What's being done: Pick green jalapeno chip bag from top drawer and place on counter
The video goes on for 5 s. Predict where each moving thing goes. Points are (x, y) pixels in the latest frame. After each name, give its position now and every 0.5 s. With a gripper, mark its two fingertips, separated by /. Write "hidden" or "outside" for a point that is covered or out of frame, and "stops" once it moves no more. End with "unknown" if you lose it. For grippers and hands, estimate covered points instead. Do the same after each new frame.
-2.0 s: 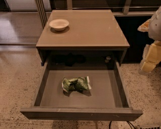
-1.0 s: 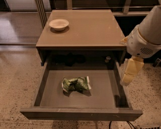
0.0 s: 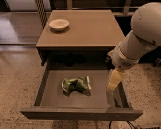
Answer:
robot gripper: (109, 91)/(108, 54) (100, 89)/(99, 55) (95, 90)/(94, 58) (91, 93)/(91, 62) (88, 96)/(88, 66) (83, 96)/(83, 69) (77, 97)/(77, 70) (72, 99)/(72, 72) (69, 101)/(70, 75) (68, 100)/(70, 77) (68, 96)/(70, 82)

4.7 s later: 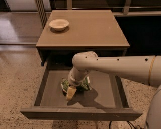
green jalapeno chip bag: (76, 85) (76, 86) (76, 87) (76, 84) (77, 75) (78, 65) (78, 55) (77, 45) (74, 35) (74, 31) (77, 30)
robot gripper: (68, 100)/(70, 78) (68, 94)/(69, 83) (68, 91)/(69, 84) (68, 87)/(69, 80) (69, 77)/(69, 70) (69, 67)/(69, 59) (70, 56)/(69, 48) (69, 46)/(68, 38) (65, 37)/(65, 29) (66, 32)/(66, 25) (69, 31)/(69, 24)

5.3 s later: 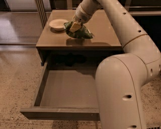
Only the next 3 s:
green jalapeno chip bag: (79, 31) (79, 32) (79, 34) (79, 35) stops
robot gripper: (71, 31)/(71, 25) (72, 32)/(71, 26) (72, 34)/(72, 27) (72, 36)/(72, 29) (72, 36)/(72, 30) (72, 37)/(72, 29) (71, 40)/(72, 29)

